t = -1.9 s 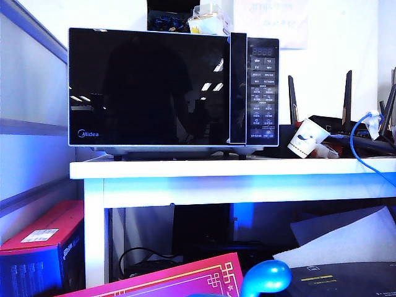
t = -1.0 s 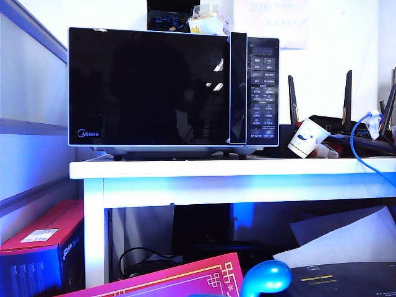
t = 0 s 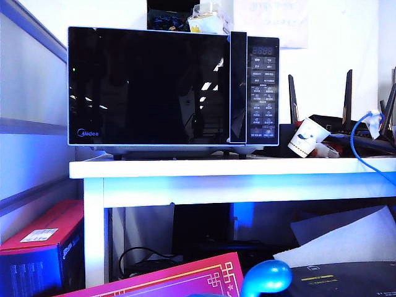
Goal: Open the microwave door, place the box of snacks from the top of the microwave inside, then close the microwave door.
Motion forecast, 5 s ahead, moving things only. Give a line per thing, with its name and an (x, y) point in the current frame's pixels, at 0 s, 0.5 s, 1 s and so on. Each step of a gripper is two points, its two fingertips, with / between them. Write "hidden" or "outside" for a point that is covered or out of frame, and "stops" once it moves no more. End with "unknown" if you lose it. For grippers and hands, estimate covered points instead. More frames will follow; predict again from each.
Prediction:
white snack box with clear lid: (209, 20) (209, 20) (209, 20) (209, 20) (209, 20) (210, 20) (218, 18) stops
robot's left gripper: outside (160, 3)/(161, 3) (170, 13)/(170, 13) (183, 14)/(190, 10) (180, 27)/(189, 24) (184, 30)/(194, 26) (204, 27)/(213, 23) (201, 28)/(211, 25) outside outside outside
robot's right gripper: outside outside outside outside outside outside outside outside outside (265, 28)/(277, 32) (237, 41)/(259, 47)

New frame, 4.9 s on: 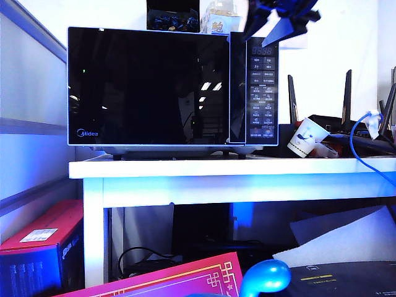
robot's right gripper: (241, 39)/(263, 45) (221, 55)/(244, 58) (224, 55)/(248, 58) (222, 66)/(246, 68) (227, 55)/(258, 56) (224, 69)/(255, 71) (222, 70)/(250, 73) (227, 72)/(241, 73) (228, 70)/(243, 72) (218, 51)/(253, 55) (251, 6)/(288, 8)

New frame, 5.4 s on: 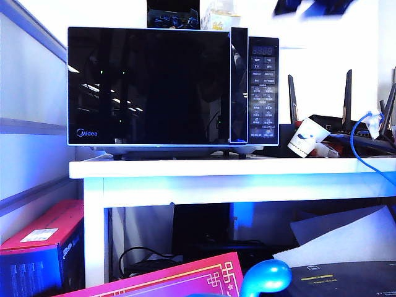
black microwave door: (157, 87) (157, 87) (157, 87) (157, 87) (157, 87) (157, 86) (156, 83) (155, 80) (154, 77) (153, 76) (144, 76)
robot's right gripper: (274, 14)/(303, 16) (260, 57)/(285, 61) (242, 48)/(263, 56) (254, 46)/(277, 52) (258, 51)/(282, 56) (243, 60)/(268, 63) (233, 43)/(253, 52) (225, 23)/(235, 45) outside/(231, 23) outside/(228, 13) outside

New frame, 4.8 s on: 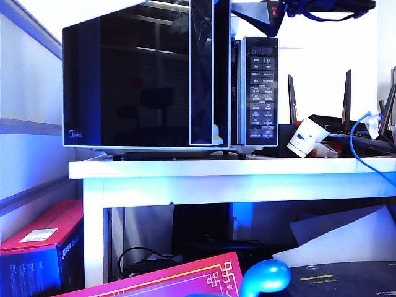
black microwave door: (152, 76) (136, 75) (115, 75) (68, 75) (39, 76) stops
robot's right gripper: outside/(226, 5) outside outside outside outside outside outside outside outside outside/(235, 1) (200, 18)/(233, 24)

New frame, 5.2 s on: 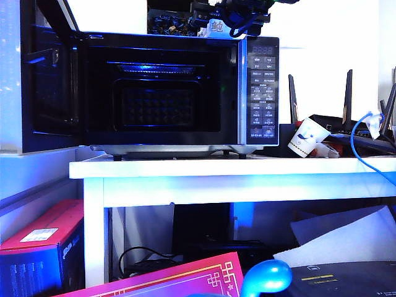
white snack box with clear lid: (220, 20) (219, 20) (218, 19) (212, 13) (189, 2) (182, 12) (179, 49) (172, 81) (164, 100) (155, 111) (161, 118)
robot's right gripper: (200, 23)/(233, 29) (205, 24)/(230, 29) (207, 24)/(227, 28) (213, 5)/(234, 10) outside outside (171, 45)/(187, 52) (162, 80)/(180, 84) (158, 98)/(177, 100) (150, 111)/(168, 112) (156, 118)/(177, 119)

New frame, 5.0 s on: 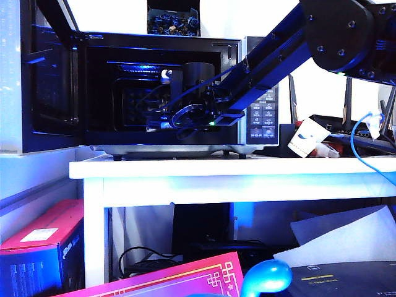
robot's right gripper: (156, 118)/(178, 119) (142, 103)/(174, 104) (150, 107)/(183, 106) (168, 113)/(176, 113) (155, 124)/(162, 125) (157, 127)/(162, 127) (163, 126)/(168, 126) outside outside stops

